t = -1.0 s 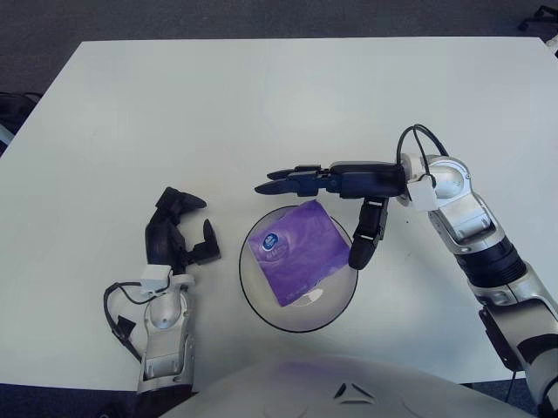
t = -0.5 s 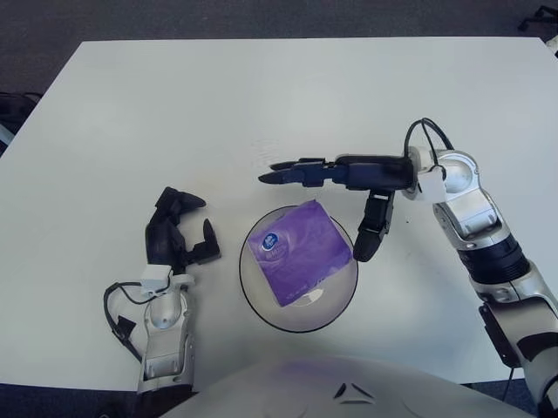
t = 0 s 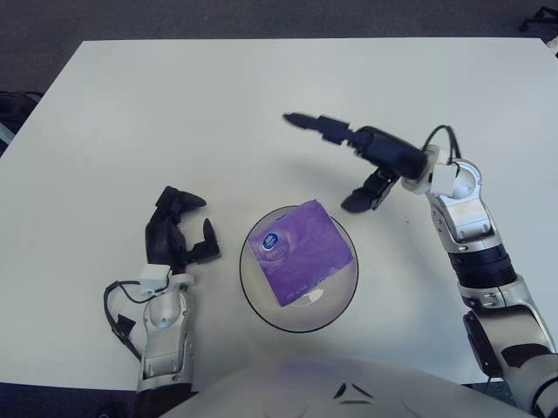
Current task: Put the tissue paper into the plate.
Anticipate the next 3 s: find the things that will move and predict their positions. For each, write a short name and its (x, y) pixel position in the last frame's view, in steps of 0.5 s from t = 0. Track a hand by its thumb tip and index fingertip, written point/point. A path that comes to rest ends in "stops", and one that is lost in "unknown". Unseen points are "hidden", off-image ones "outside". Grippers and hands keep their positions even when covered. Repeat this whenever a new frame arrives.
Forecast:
hand on the right: (344, 206)/(285, 116) (359, 166)/(330, 115) (380, 141)/(346, 111) (386, 146)/(359, 134) (391, 153)/(367, 151) (391, 164)/(370, 166) (391, 169)/(368, 172)

